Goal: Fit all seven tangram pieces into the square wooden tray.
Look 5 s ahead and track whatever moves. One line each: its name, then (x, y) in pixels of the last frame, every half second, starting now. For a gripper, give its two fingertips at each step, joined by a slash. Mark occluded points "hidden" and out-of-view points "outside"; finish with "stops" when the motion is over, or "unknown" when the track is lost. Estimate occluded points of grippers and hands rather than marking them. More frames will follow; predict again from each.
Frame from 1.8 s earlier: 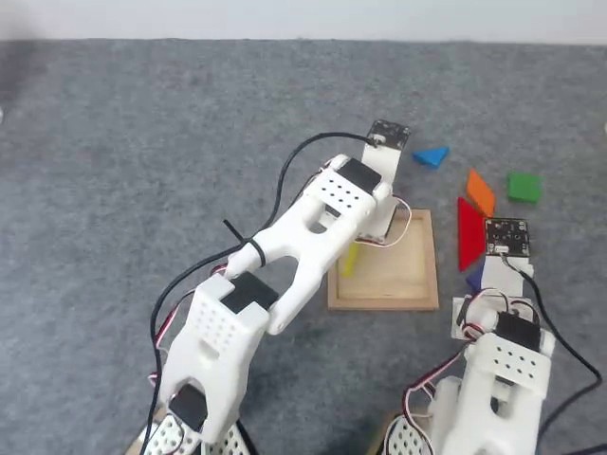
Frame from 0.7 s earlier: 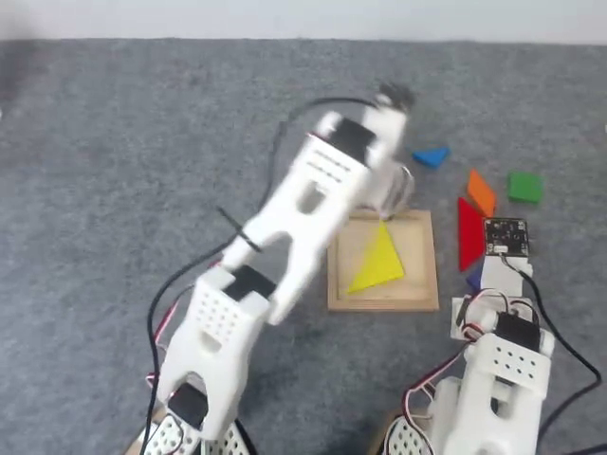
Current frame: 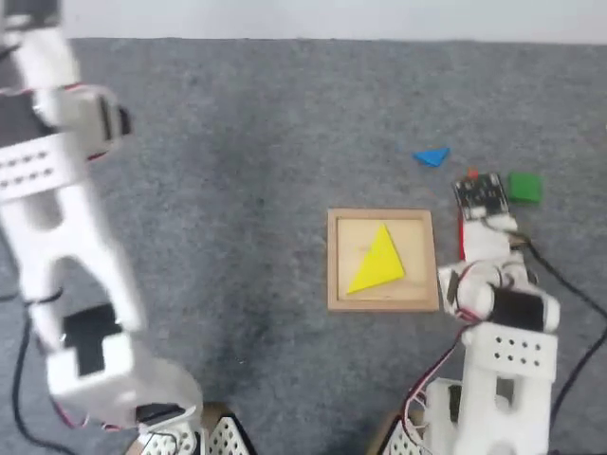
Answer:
yellow large triangle: (377, 263) (377, 263) (359, 271) (336, 282) (322, 289) (322, 289) (312, 283) (308, 280) stops
square wooden tray: (382, 260) (382, 260) (367, 266) (348, 273) (337, 278) stops
left gripper: (110, 127)/(127, 121) (141, 228)/(157, 224) (153, 252)/(169, 248) (161, 255)/(177, 252) (165, 258)/(181, 255) stops
right gripper: (465, 289)/(477, 287) (441, 249)/(453, 245) (405, 249)/(416, 245) (365, 260)/(377, 255) (341, 274)/(352, 269) (339, 295)/(349, 288) (322, 285)/(333, 278) (306, 285)/(316, 278) (306, 275)/(316, 268) (309, 262)/(320, 256) (356, 245)/(368, 239)

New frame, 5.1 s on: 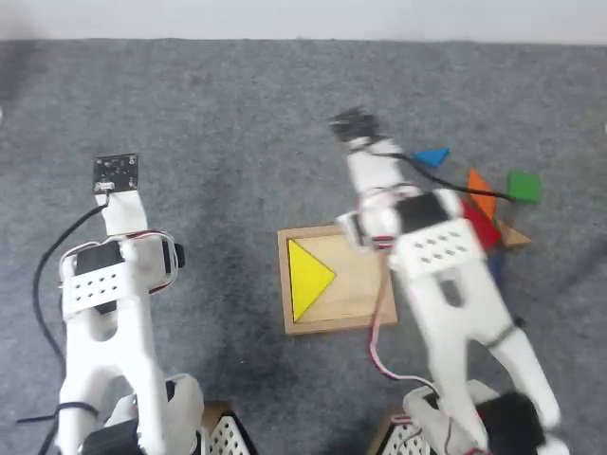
red large triangle: (474, 234) (474, 234) (474, 234) hidden (480, 238) (470, 243) (456, 248) (415, 249) (394, 249) (379, 254) (365, 260)
left gripper: (166, 258)/(182, 255) (168, 260)/(184, 257) (170, 260)/(186, 257) (170, 261)/(186, 258) (170, 261)/(186, 258) (170, 260)/(186, 257) (170, 260)/(186, 257) (170, 261)/(186, 258) (175, 263)/(191, 261) stops
right gripper: (368, 241)/(380, 236) (476, 220)/(489, 217) (453, 230)/(483, 225) (456, 231)/(498, 227) (460, 229)/(499, 228) (454, 230)/(484, 230) (442, 231)/(466, 232) (399, 232)/(422, 231) (377, 233)/(400, 230) (362, 238)/(386, 234) (348, 244)/(371, 239)

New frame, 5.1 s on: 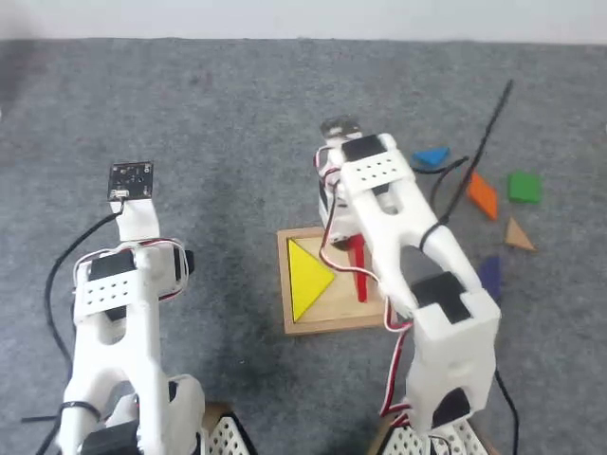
red large triangle: (359, 263) (362, 257) (365, 254) hidden (342, 260) (342, 260) (342, 260) (342, 260) (351, 256) (355, 253) (354, 252)
right gripper: (342, 246)/(366, 242) (345, 239)/(370, 235) (341, 235)/(370, 230) (319, 242)/(353, 233) (327, 242)/(354, 235) (339, 239)/(356, 233) (347, 277)/(358, 271) (346, 282)/(358, 277) (359, 278)/(371, 273) (364, 273)/(376, 268) (358, 268)/(369, 263)

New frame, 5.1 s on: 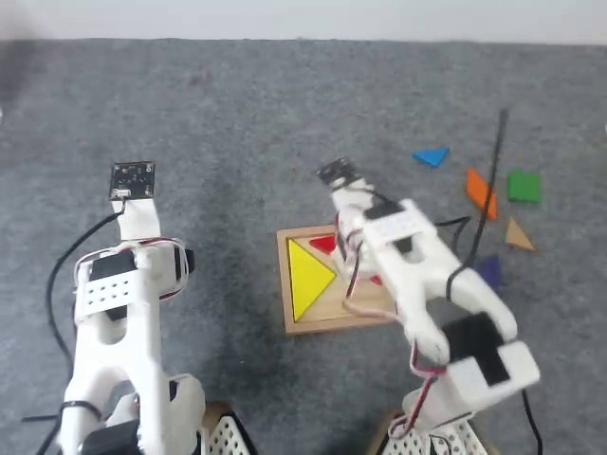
yellow large triangle: (306, 279) (322, 261) stops
square wooden tray: (337, 277) (349, 254) stops
red large triangle: (354, 251) (359, 219) (358, 208) (358, 209) (354, 208) (349, 214) (350, 219) hidden hidden (353, 221) hidden
right gripper: (357, 267)/(368, 262) (368, 232)/(379, 228) (366, 216)/(377, 212) (351, 219)/(362, 214) (348, 215)/(359, 211) (343, 228)/(354, 223) (347, 224)/(358, 219) (331, 232)/(343, 227) (338, 234)/(349, 229) (358, 223)/(370, 220) (356, 225)/(367, 222)

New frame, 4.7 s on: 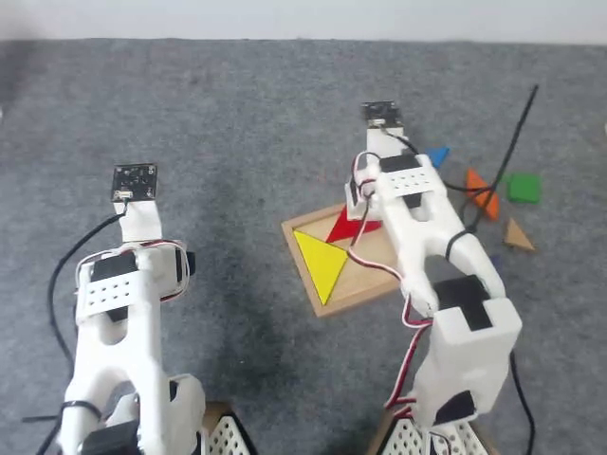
yellow large triangle: (322, 262) (322, 262) (322, 262) (322, 262) (322, 263) (321, 261) (315, 257) (311, 256) stops
red large triangle: (353, 221) hidden hidden hidden (337, 227) stops
right gripper: (367, 217)/(378, 215) (348, 230)/(360, 226) (330, 242)/(341, 238) (320, 246)/(331, 241) (369, 232)/(380, 228) (417, 248)/(428, 245) (411, 265)/(422, 263) (397, 260)/(409, 257) (371, 263)/(382, 258) (346, 267)/(357, 261) (327, 269)/(338, 262)

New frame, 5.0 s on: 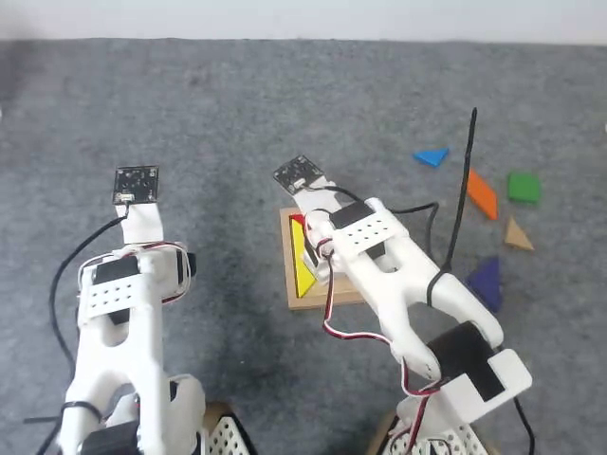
orange parallelogram: (481, 193) (481, 193) (481, 193) (481, 193) hidden hidden hidden (461, 194) (408, 187) (386, 216) (363, 246)
right gripper: (327, 269)/(338, 262) (326, 270)/(338, 263) (322, 264)/(334, 258) (333, 247)/(344, 240) (383, 229)/(401, 219) (444, 212)/(469, 197) (466, 202)/(493, 189) (446, 191)/(472, 188) (395, 178)/(419, 177) (372, 209)/(397, 206) (350, 240)/(375, 236)

